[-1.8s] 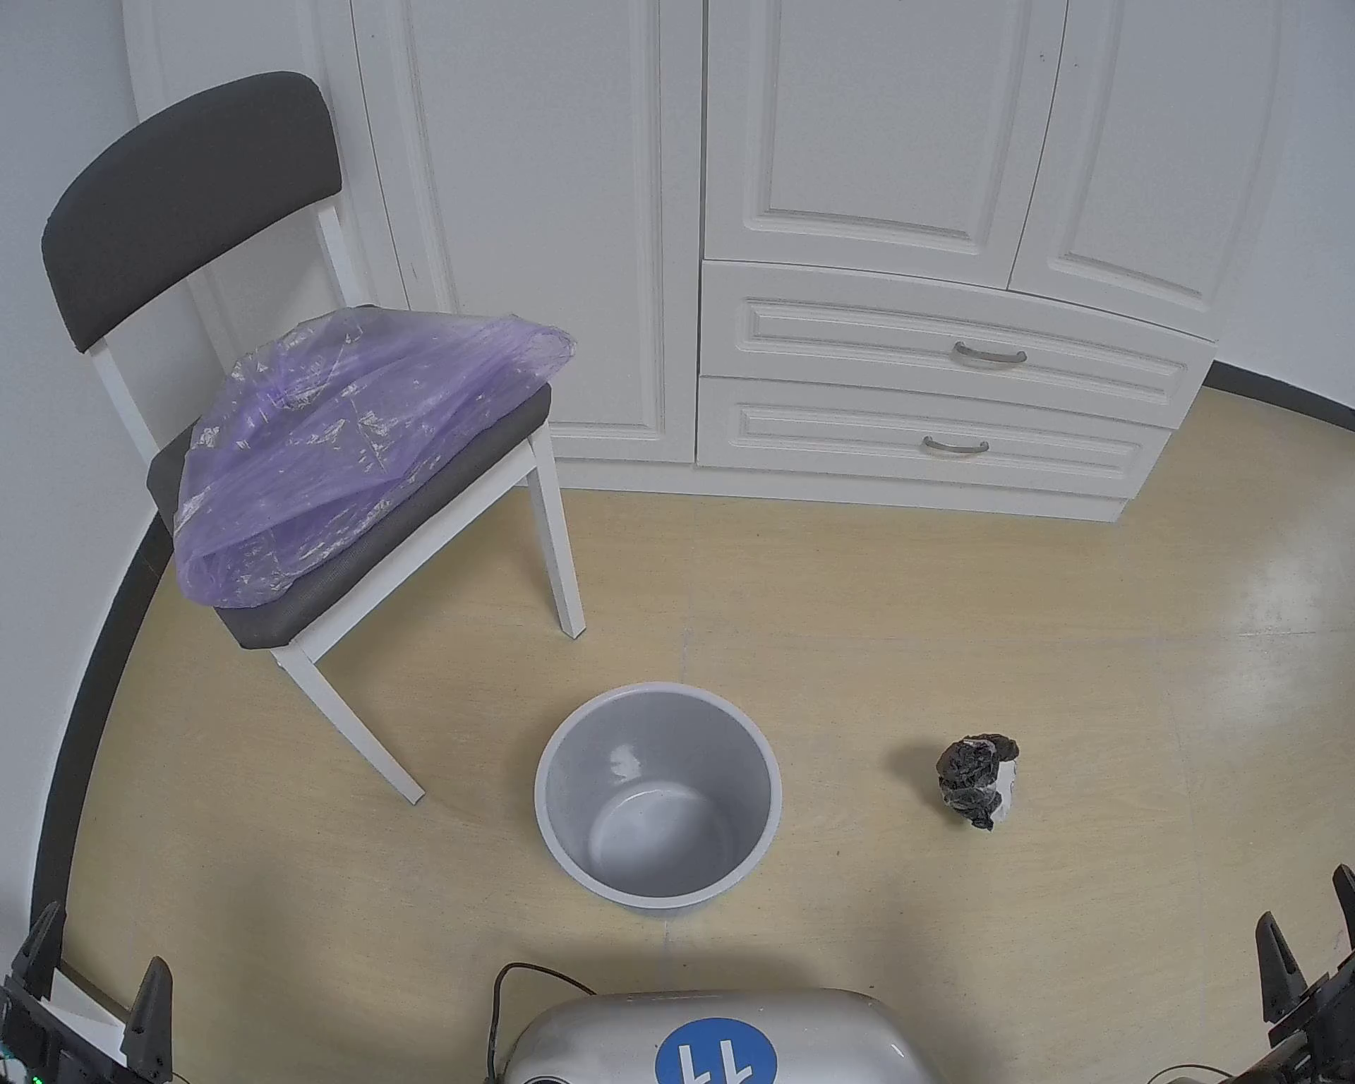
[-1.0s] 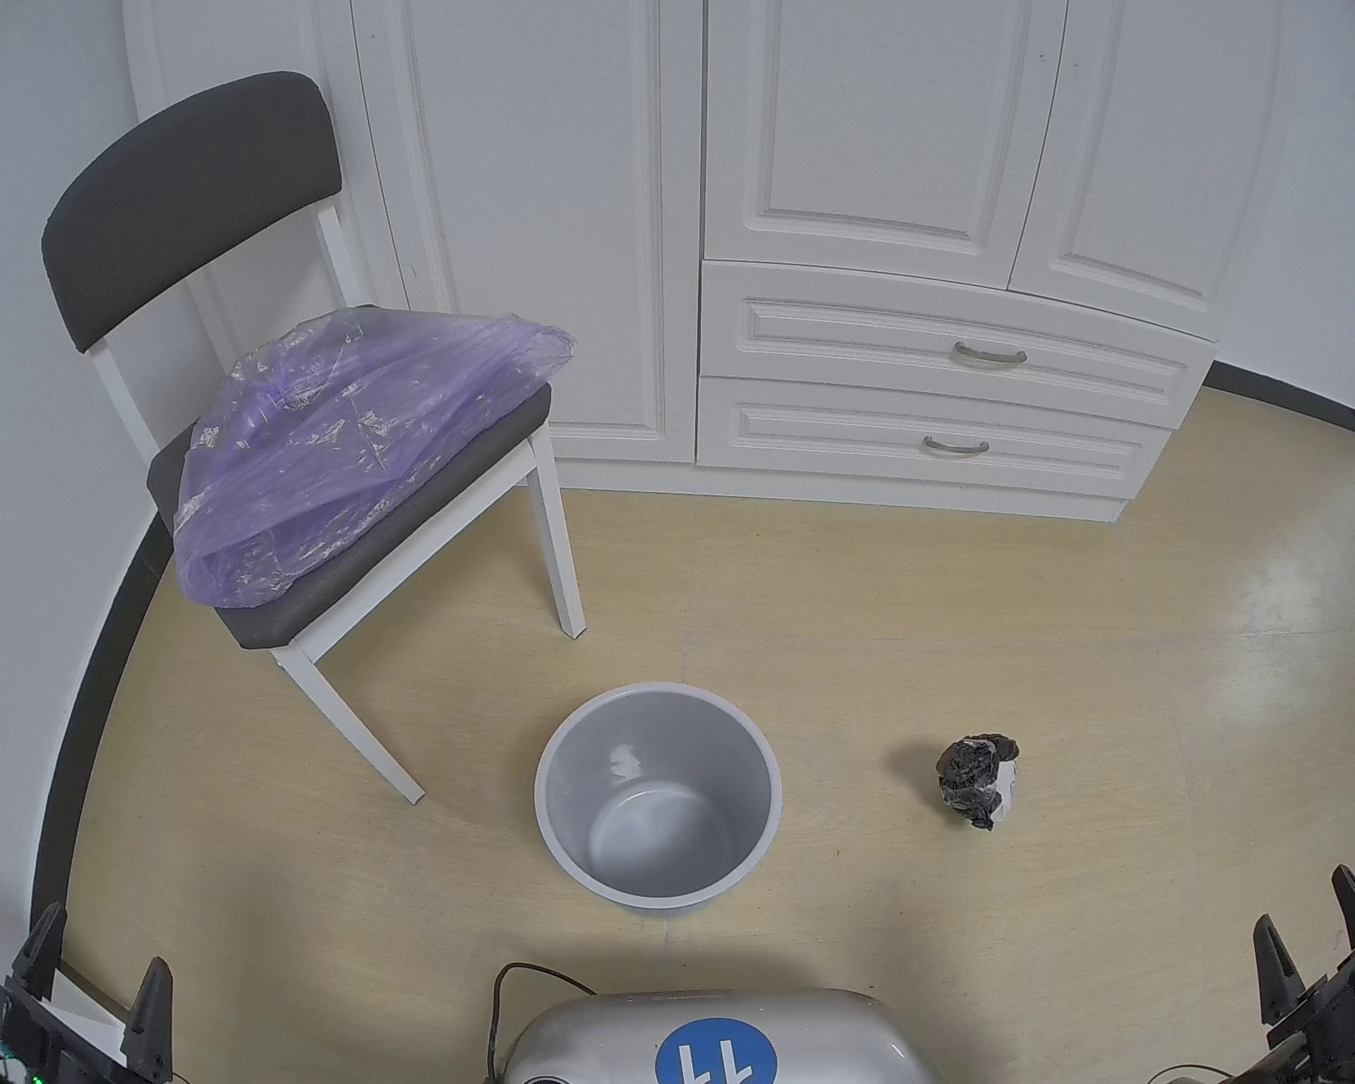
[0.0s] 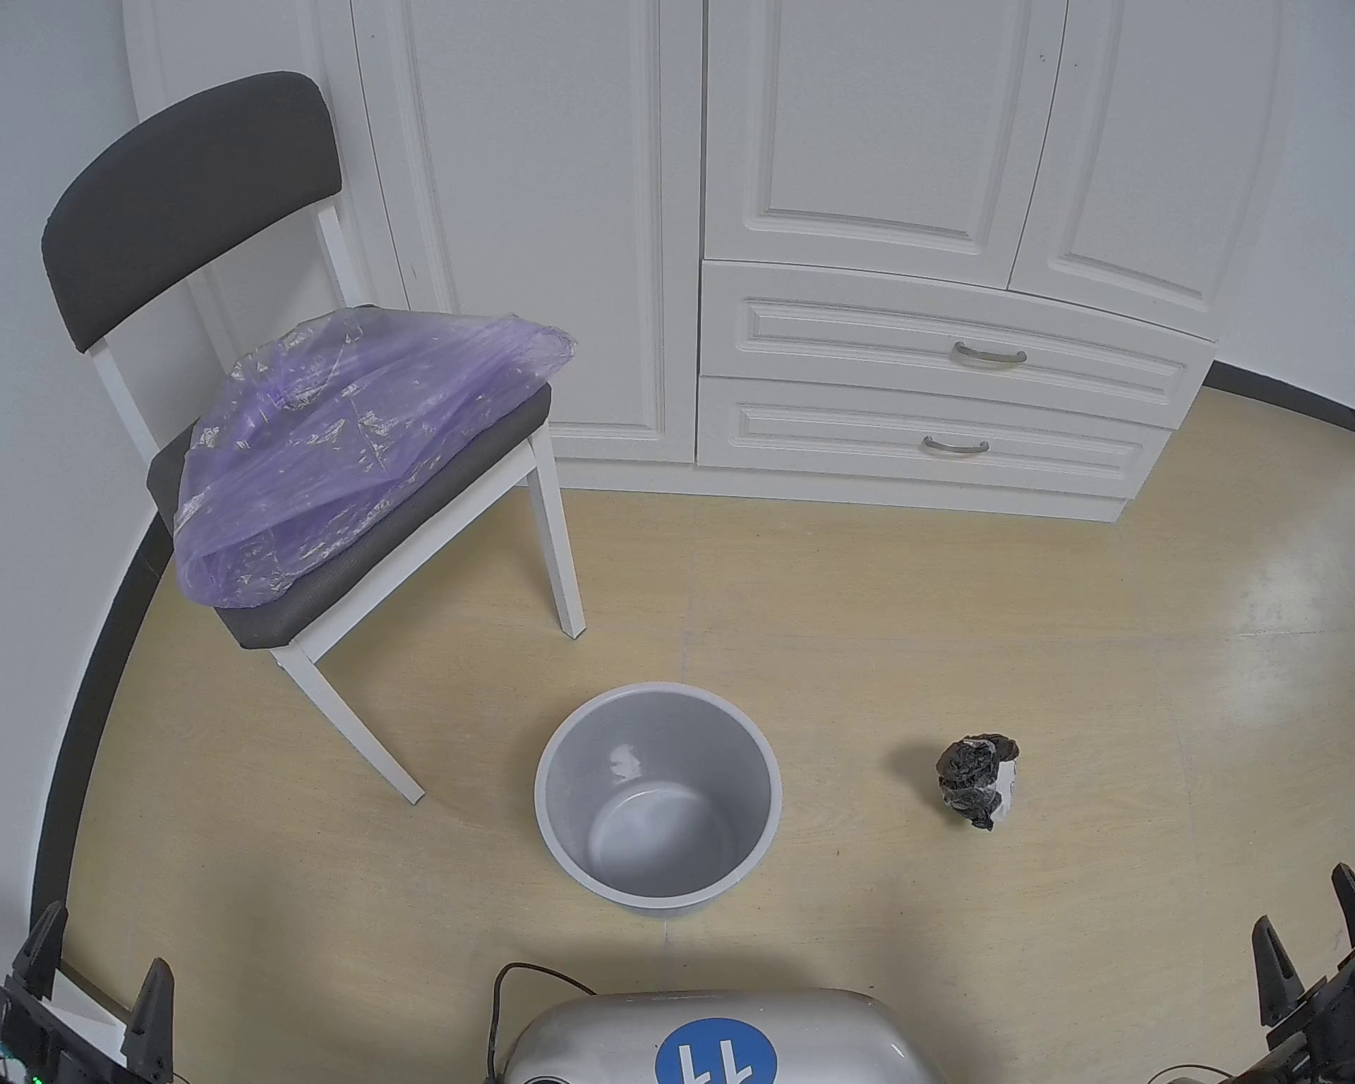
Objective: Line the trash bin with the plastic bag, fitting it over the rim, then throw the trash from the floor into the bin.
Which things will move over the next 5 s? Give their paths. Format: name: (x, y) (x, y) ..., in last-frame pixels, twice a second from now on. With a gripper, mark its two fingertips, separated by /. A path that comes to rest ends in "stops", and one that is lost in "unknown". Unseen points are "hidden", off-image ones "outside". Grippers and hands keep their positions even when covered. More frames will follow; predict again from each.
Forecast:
robot's left gripper: (64, 909)/(161, 961) (51, 882)/(161, 971) outside/(29, 935) outside/(50, 680) (36, 584)/(137, 608) (84, 587)/(188, 622) (94, 611)/(200, 653) (81, 593)/(189, 634) (122, 555)/(219, 620) (155, 497)/(243, 556) (172, 490)/(257, 546)
robot's right gripper: (1262, 922)/(1335, 871) (1309, 894)/outside outside outside (1255, 388)/(1322, 447) (1200, 419)/(1279, 463) (1245, 420)/(1316, 448) (1259, 418)/(1325, 443) (1239, 450)/(1308, 466) (1242, 442)/(1309, 459) (1253, 432)/(1317, 452)

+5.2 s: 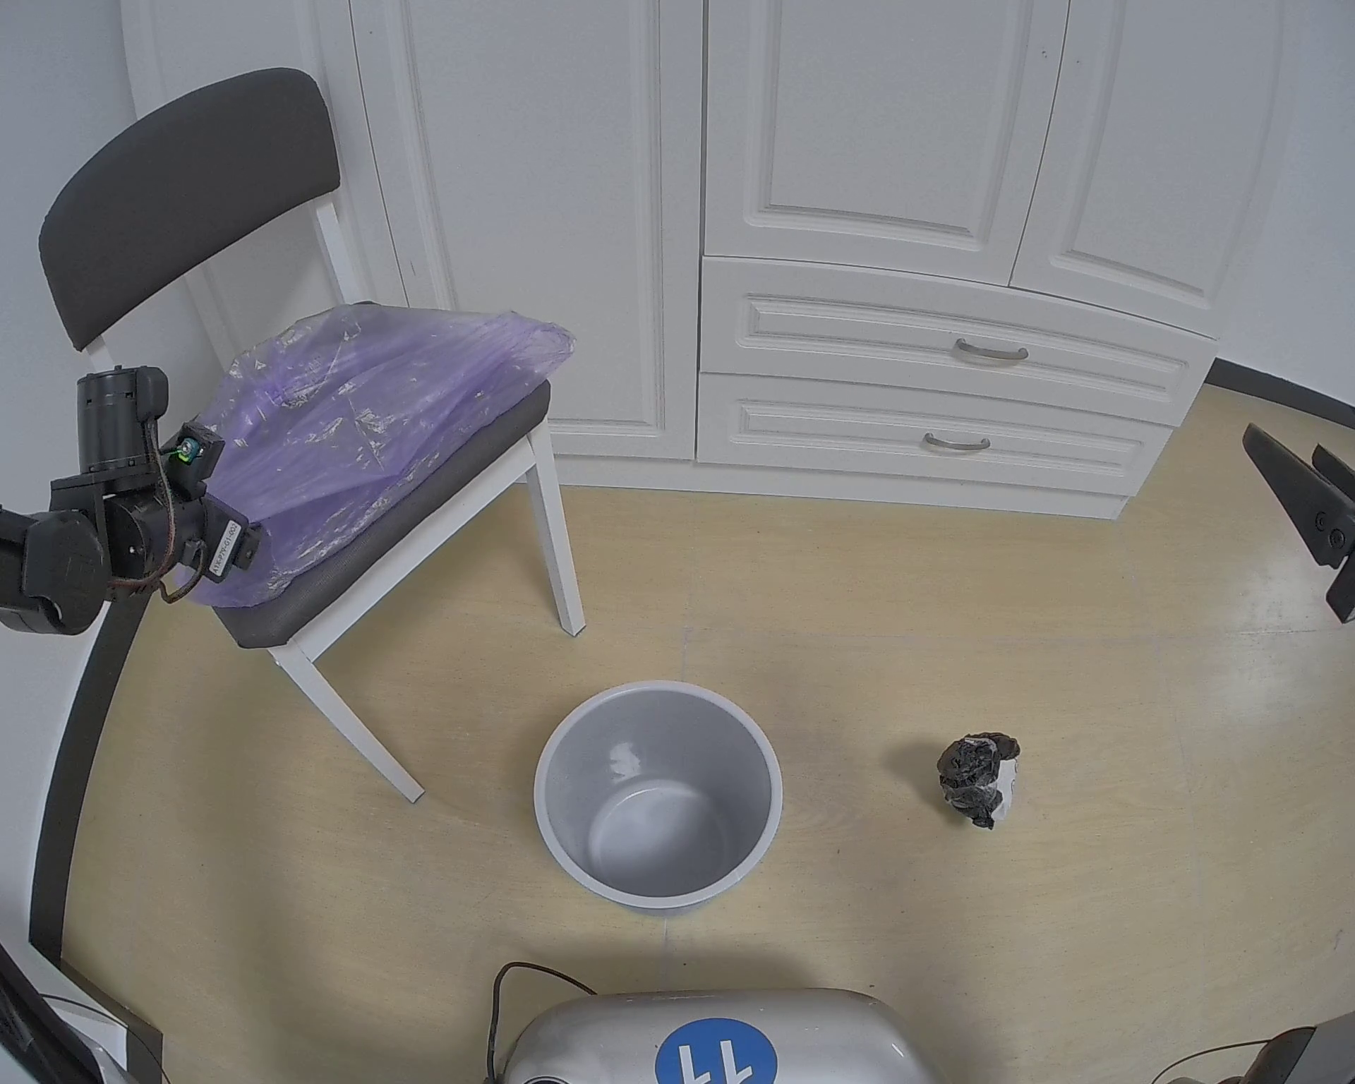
purple plastic bag: (345, 438) (345, 432) (343, 426) (366, 440) (407, 479) (454, 534) (514, 588) (574, 642) (551, 650) (528, 658) (505, 654)
robot's left gripper: (169, 476)/(252, 529) (176, 473)/(259, 525) (218, 496)/(234, 505) (245, 496)/(250, 500) (293, 552)/(300, 555) (318, 587)/(325, 593) (358, 488)/(366, 492) (384, 517)/(392, 520) (387, 514)/(396, 518) (336, 440)/(345, 443) (308, 412)/(317, 415)
robot's right gripper: (1253, 434)/(1317, 453) (1265, 434)/(1321, 448) (1275, 427)/(1329, 444) (1264, 439)/(1321, 452) (1230, 476)/(1293, 476) (1129, 572)/(1209, 547) (950, 699)/(1052, 677) (861, 670)/(961, 698) (837, 702)/(942, 751) (749, 851)/(861, 865) (729, 858)/(840, 870)

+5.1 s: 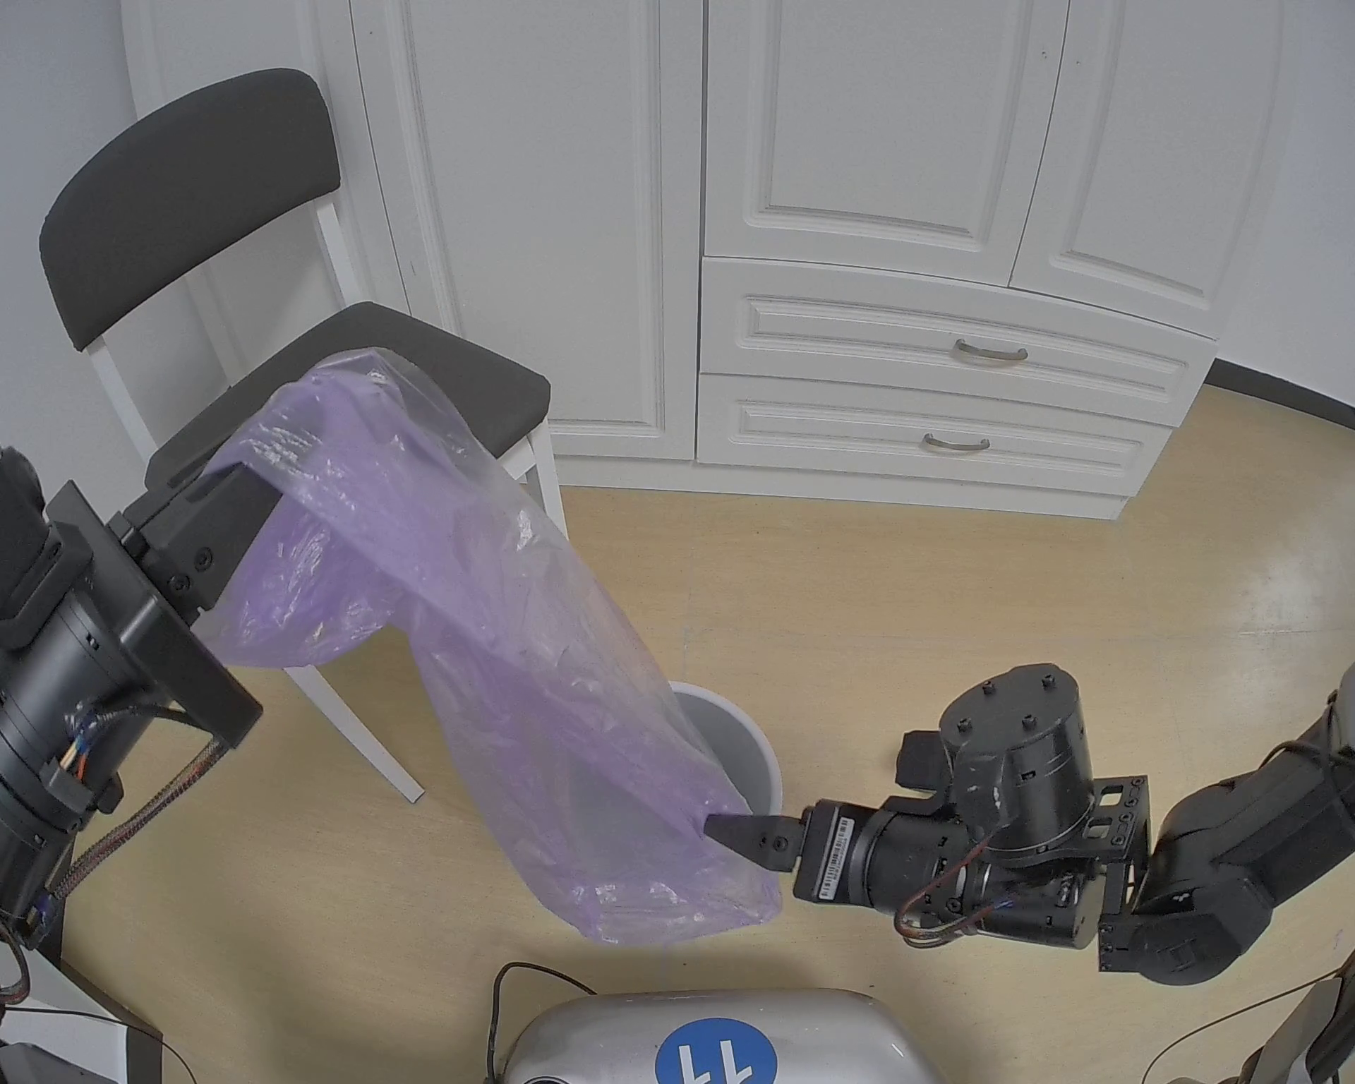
purple plastic bag: (500, 650) (491, 642) (489, 644) (485, 610) (481, 576) (473, 557) (471, 564) (473, 567) (537, 607) (615, 656) (773, 699)
robot's left gripper: (303, 409)/(311, 412) (296, 398)/(305, 401) (297, 392)/(305, 395) (294, 380)/(302, 382) (277, 354)/(285, 355) (252, 332)/(259, 332) (251, 333)/(258, 333) (256, 338)/(263, 338) (310, 383)/(319, 385) (368, 482)/(377, 485) (535, 709)/(543, 714)
robot's right gripper: (714, 826)/(822, 844) (690, 911)/(798, 895) (677, 834)/(789, 823) (684, 811)/(804, 797) (702, 717)/(815, 730) (737, 666)/(837, 695) (726, 716)/(810, 749) (731, 721)/(814, 753) (774, 729)/(779, 731) (800, 686)/(805, 686) (950, 586)/(956, 586)

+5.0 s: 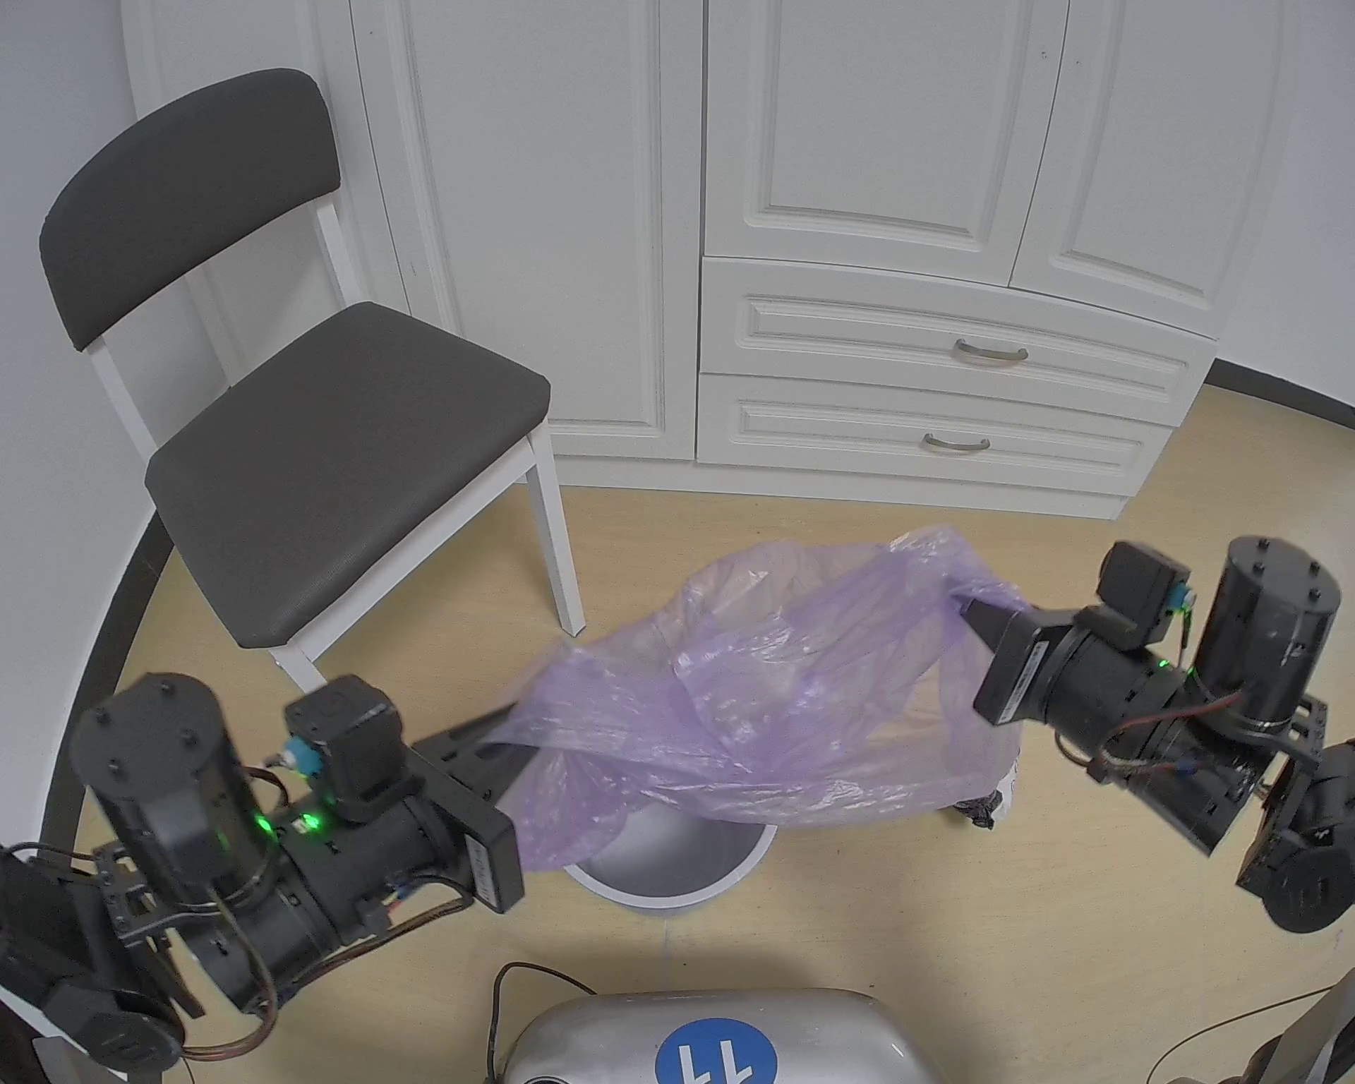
purple plastic bag: (773, 699) (786, 698) (753, 692) (727, 692) (722, 749) (720, 796) (705, 808) (695, 788) (693, 751) (680, 747) (648, 794)
robot's left gripper: (535, 709)/(543, 714) (563, 776)/(569, 779) (541, 772)/(547, 775) (507, 700)/(513, 702) (560, 705)/(566, 707) (618, 723)/(625, 726) (645, 734)/(651, 736) (637, 717)/(644, 720) (677, 667)/(684, 667) (667, 587)/(674, 585) (643, 639)/(650, 638)
robot's right gripper: (950, 586)/(956, 586) (944, 469)/(949, 472) (883, 469)/(888, 472) (857, 543)/(863, 544) (848, 672)/(854, 671) (826, 756)/(831, 753) (777, 782)/(783, 779) (771, 794)/(777, 791) (760, 711)/(767, 710) (691, 683)/(698, 684) (661, 751)/(666, 751)

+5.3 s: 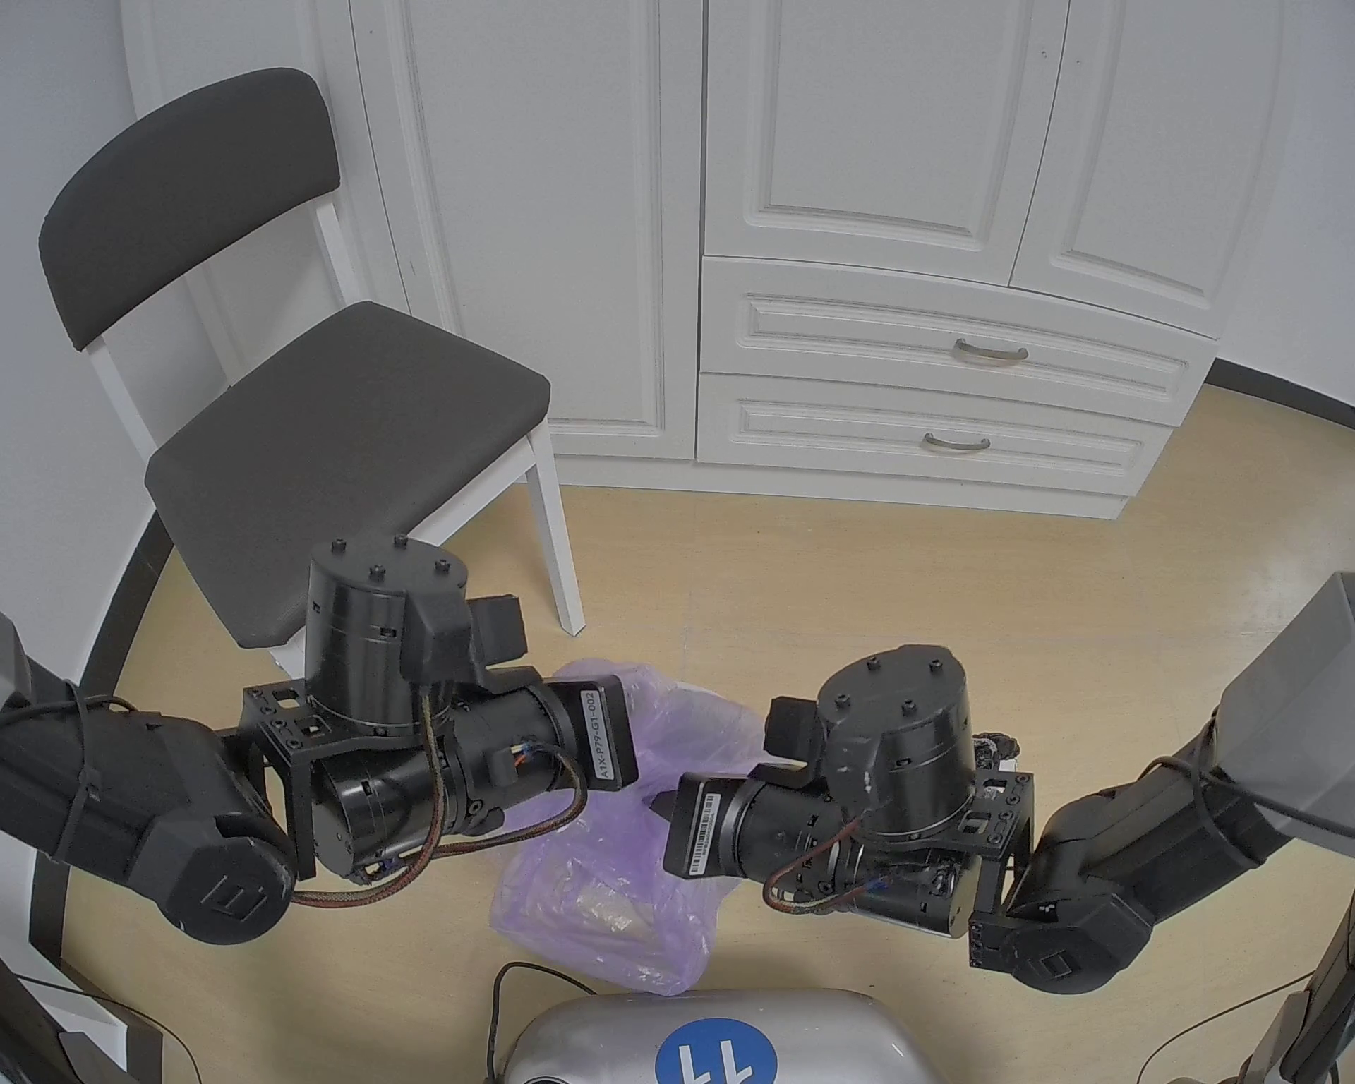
purple plastic bag: (629, 821) (645, 823) (661, 824) (671, 824) (661, 816) (645, 803) (631, 792) (630, 792) (635, 793) (663, 800) (682, 798)
robot's left gripper: (632, 691)/(639, 691) (641, 717)/(648, 717) (695, 718)/(702, 718) (723, 709)/(729, 709) (696, 696)/(701, 695) (639, 674)/(644, 673) (618, 654)/(623, 653) (639, 654)/(645, 653) (658, 674)/(664, 673) (664, 685)/(669, 683) (607, 705)/(612, 704)
robot's right gripper: (642, 788)/(648, 789) (641, 831)/(647, 832) (699, 811)/(704, 812) (743, 777)/(748, 778) (736, 746)/(740, 747) (674, 755)/(678, 757) (616, 771)/(620, 772) (624, 788)/(628, 789) (646, 792)/(650, 792) (764, 795)/(768, 795) (812, 763)/(815, 763)

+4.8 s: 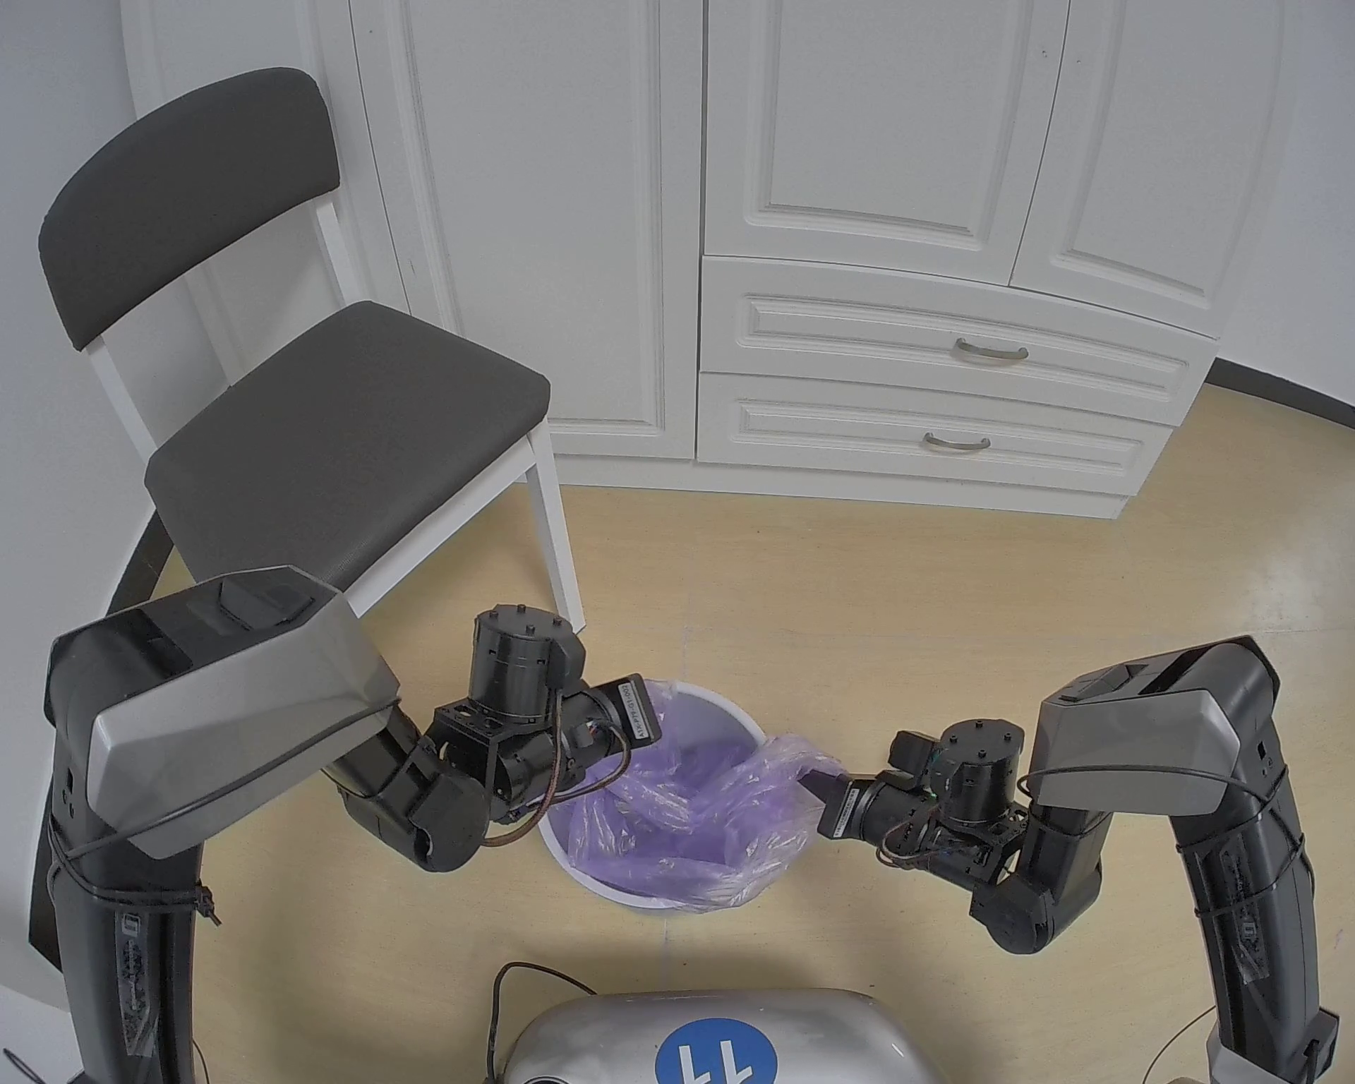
purple plastic bag: (680, 805) (685, 792) (681, 793) (688, 808) (692, 829) (700, 846) (707, 858) (707, 866) (707, 859) (711, 853) (733, 845)
robot's left gripper: (637, 695)/(642, 694) (570, 685)/(575, 684) (525, 717)/(530, 717) (504, 747)/(509, 748) (486, 811)/(491, 812) (469, 835)/(474, 837) (459, 846)/(463, 849) (487, 863)/(491, 866) (501, 812)/(506, 814) stops
robot's right gripper: (800, 773)/(803, 773) (838, 741)/(842, 741) (875, 766)/(878, 766) (901, 796)/(905, 795) (931, 829)/(935, 827) (954, 845)/(957, 842) (966, 840)/(969, 837) (940, 869)/(943, 866) (923, 828)/(927, 825) (885, 843)/(947, 790) (942, 783)/(992, 721)

